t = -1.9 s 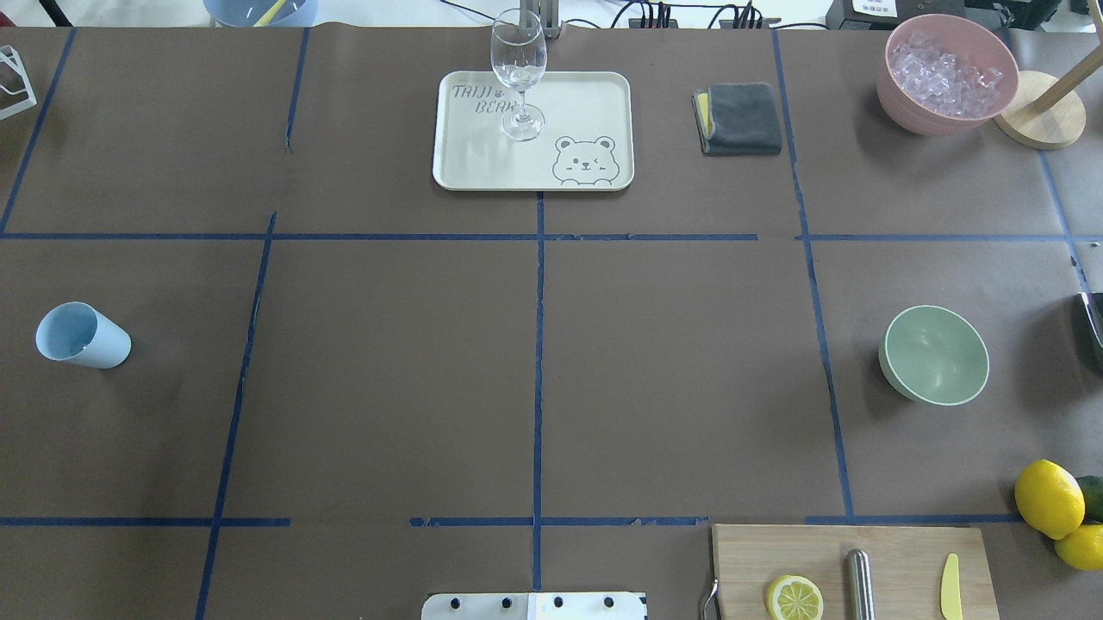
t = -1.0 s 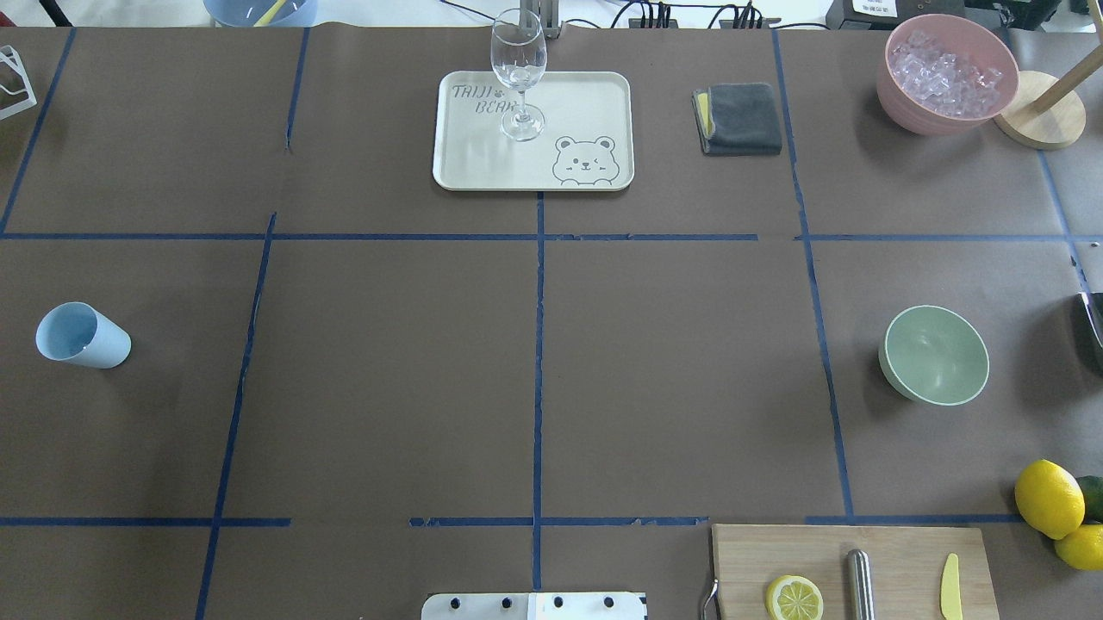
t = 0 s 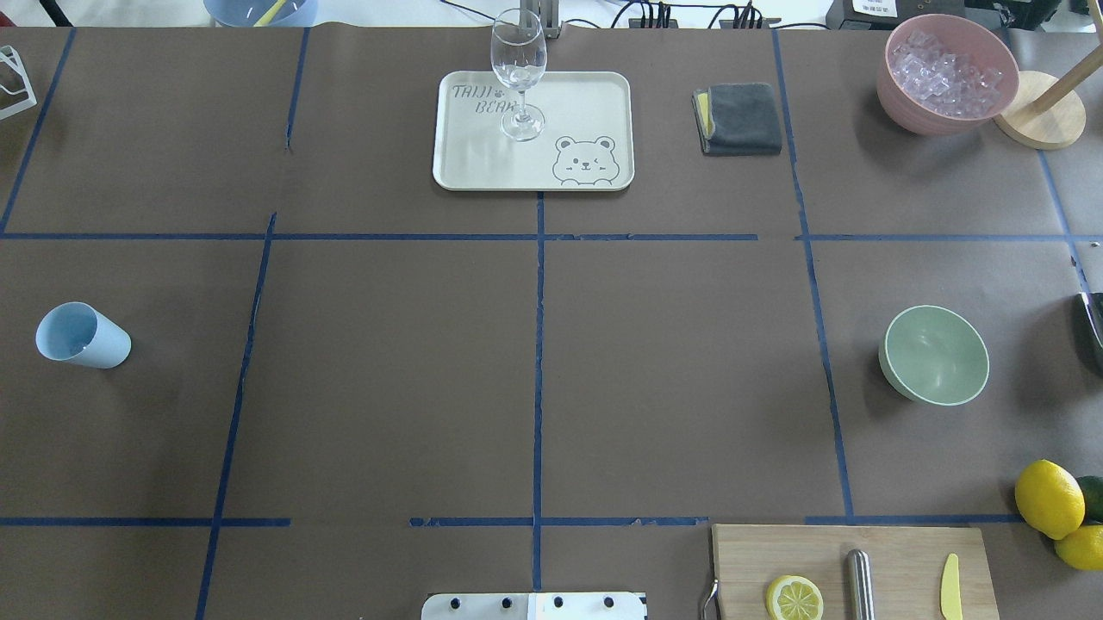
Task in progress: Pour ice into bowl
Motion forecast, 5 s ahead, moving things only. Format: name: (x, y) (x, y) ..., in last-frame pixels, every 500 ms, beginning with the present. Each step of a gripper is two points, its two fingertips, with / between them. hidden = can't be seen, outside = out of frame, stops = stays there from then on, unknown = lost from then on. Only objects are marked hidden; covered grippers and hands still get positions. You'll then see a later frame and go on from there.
green bowl: (934, 355) (934, 355) (934, 355) (932, 356) (879, 324) (701, 288) (550, 294) (409, 312) (390, 325) stops
robot's right gripper: (1100, 219)/outside (990, 284)/(1041, 263) (927, 327)/(973, 308) (928, 328)/(950, 318) (916, 311)/(918, 310) (748, 282)/(750, 282) (561, 287)/(564, 287) (449, 310)/(452, 311) (425, 327)/(445, 328) (426, 272)/(492, 275) (599, 170)/(669, 162)

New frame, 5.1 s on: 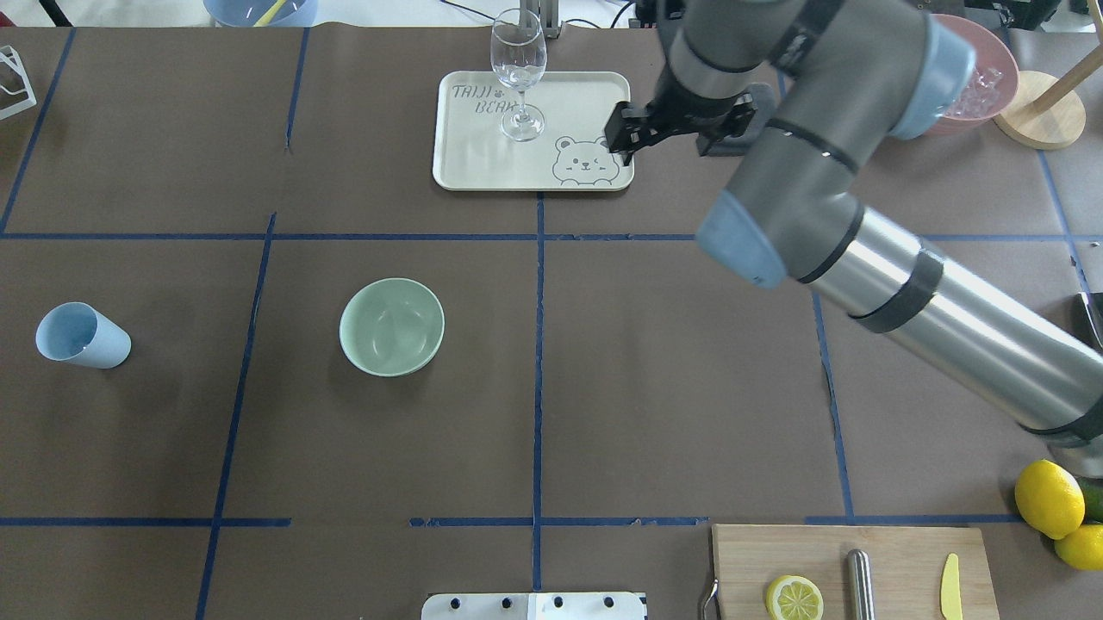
robot's left gripper: outside outside outside outside outside/(49, 221) outside/(69, 296) outside/(70, 334) (7, 350)/(76, 354) (31, 353)/(99, 358) (66, 354)/(131, 358) (46, 332)/(112, 333)
robot's right gripper: (630, 160)/(699, 150) (917, 116)/(973, 88) outside outside outside outside stops

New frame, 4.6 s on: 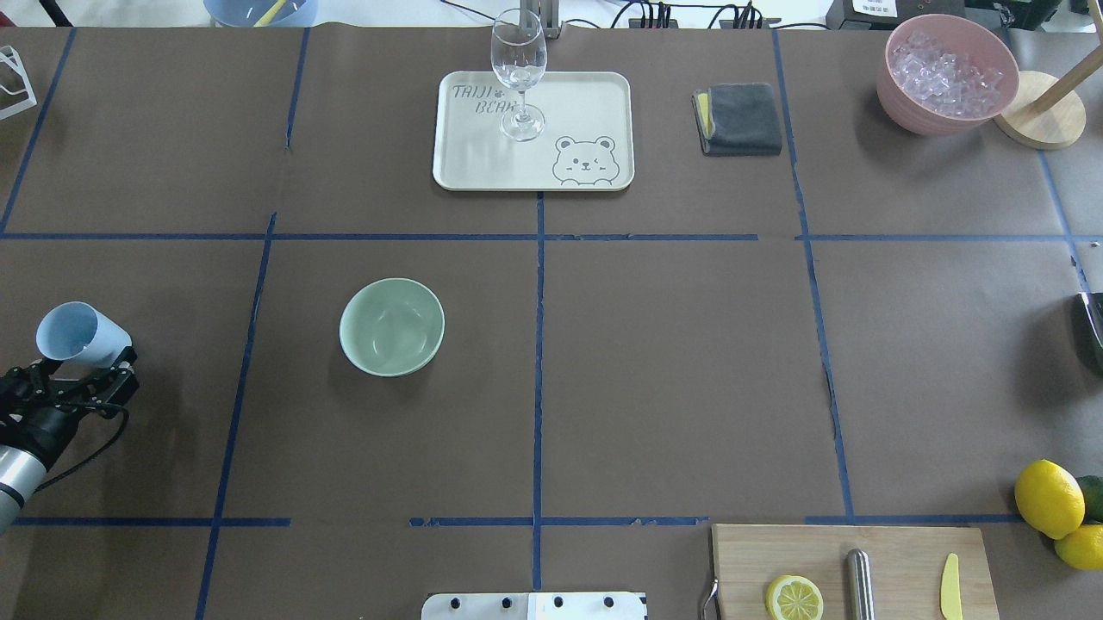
light blue cup: (83, 336) (81, 333) (79, 330) (78, 327) (92, 324) (132, 298) (190, 273) (260, 263) (290, 250) (300, 257) (317, 274)
small pile of ice cubes: hidden hidden hidden hidden hidden hidden (193, 277) (259, 265) (290, 254) (298, 258) hidden
robot's left gripper: (66, 349)/(130, 352) (42, 327)/(108, 327) (58, 325)/(123, 324) (69, 323)/(125, 323) (87, 322)/(133, 323) (133, 286)/(181, 302) (188, 251)/(236, 276) (246, 238)/(288, 269) (274, 217)/(307, 251) (298, 231)/(316, 266) (313, 242)/(319, 274)

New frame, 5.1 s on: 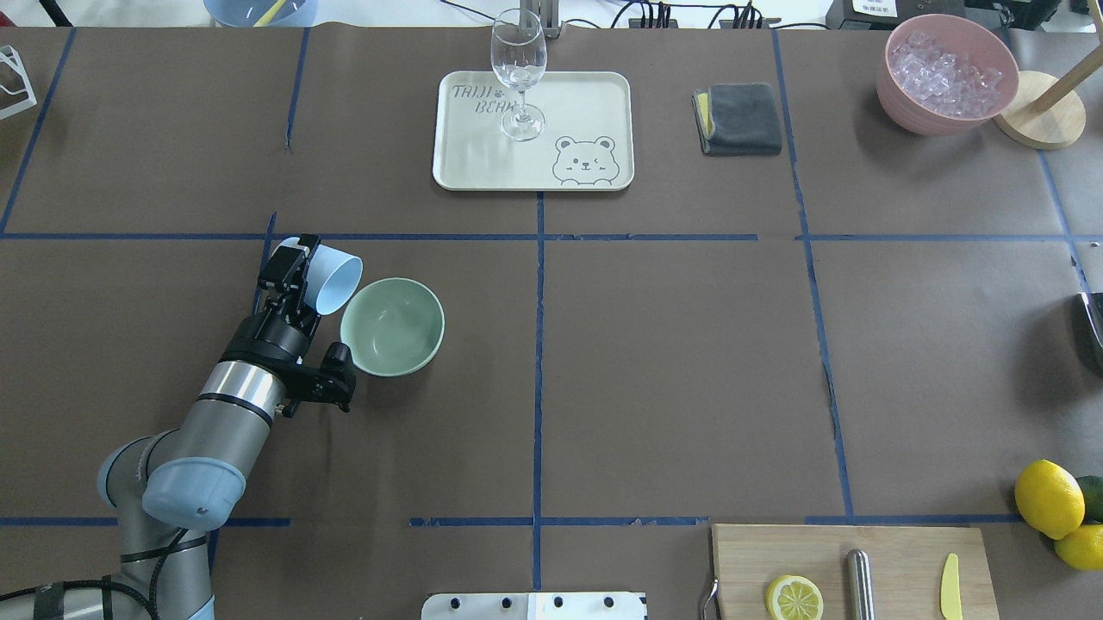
light blue cup: (319, 276) (320, 276) (321, 277) (322, 277) (325, 271) (314, 265) (271, 265) (228, 265) (174, 270) (112, 279) (62, 287)
robot's left gripper: (314, 242)/(319, 274) (323, 246)/(317, 273) (329, 249)/(315, 273) (331, 249)/(315, 272) (330, 240)/(319, 265) (324, 231)/(348, 267) (331, 248)/(376, 279) (267, 265)/(313, 280) (131, 266)/(179, 271) (61, 279)/(108, 277) (59, 283)/(107, 281)

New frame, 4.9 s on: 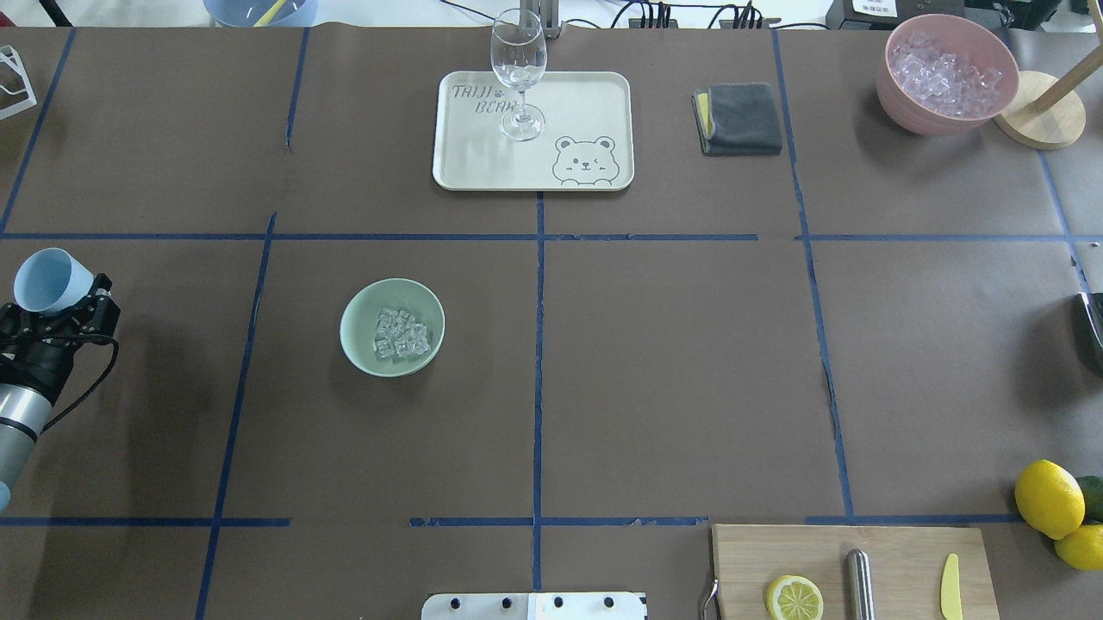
light blue cup: (60, 286) (69, 293) (77, 300) stops
robot's left gripper: (56, 282)/(104, 280) (64, 286)/(112, 284) (53, 291)/(117, 289) (42, 286)/(109, 283) (14, 263)/(87, 262) outside/(51, 212) outside outside outside outside outside
robot's right gripper: outside outside outside outside outside outside outside (1046, 160)/(1099, 126) (910, 159)/(961, 130) (740, 180)/(797, 162) (569, 231)/(637, 219)

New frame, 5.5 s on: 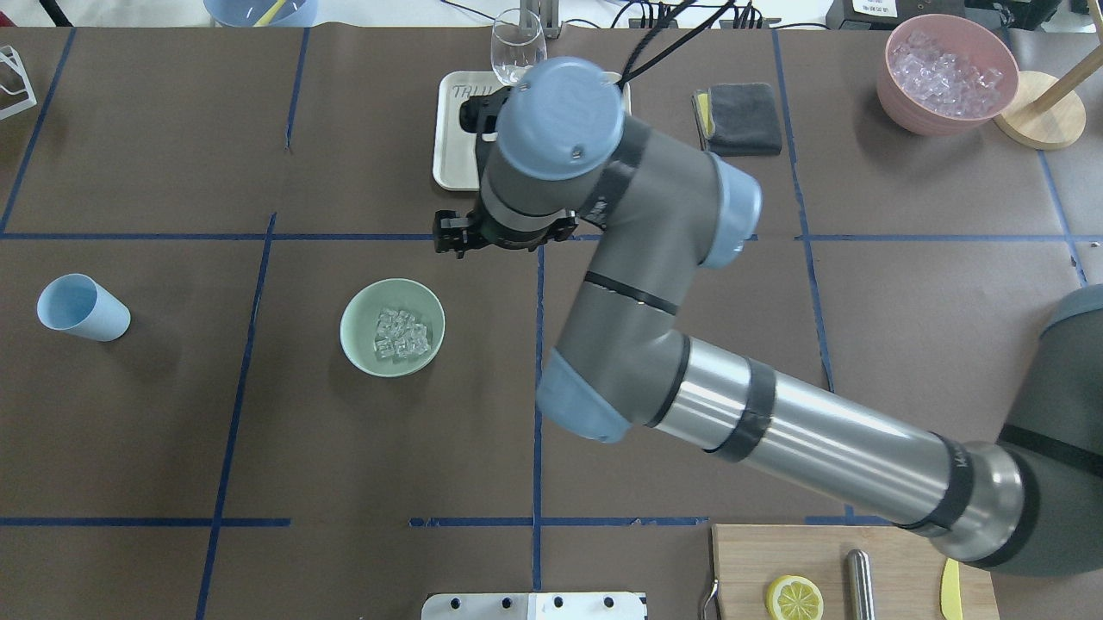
green bowl: (391, 327) (391, 327) (390, 328) (384, 324) (399, 296) (543, 234) (700, 227) (871, 268) (934, 313) (943, 324) (939, 325)
small pile of ice cubes: (400, 334) (400, 334) (399, 335) (395, 331) (407, 307) (539, 247) (688, 240) (852, 281) (914, 324) (924, 334) (920, 336)
robot's right gripper: (428, 261)/(492, 255) (406, 302)/(461, 295) (418, 319)/(452, 315) (432, 323)/(435, 322) (429, 294)/(433, 293) (571, 223)/(574, 223) (767, 206)/(769, 206) (924, 266)/(926, 266) (972, 309)/(975, 308) (976, 314)/(978, 313) (957, 308)/(982, 301)

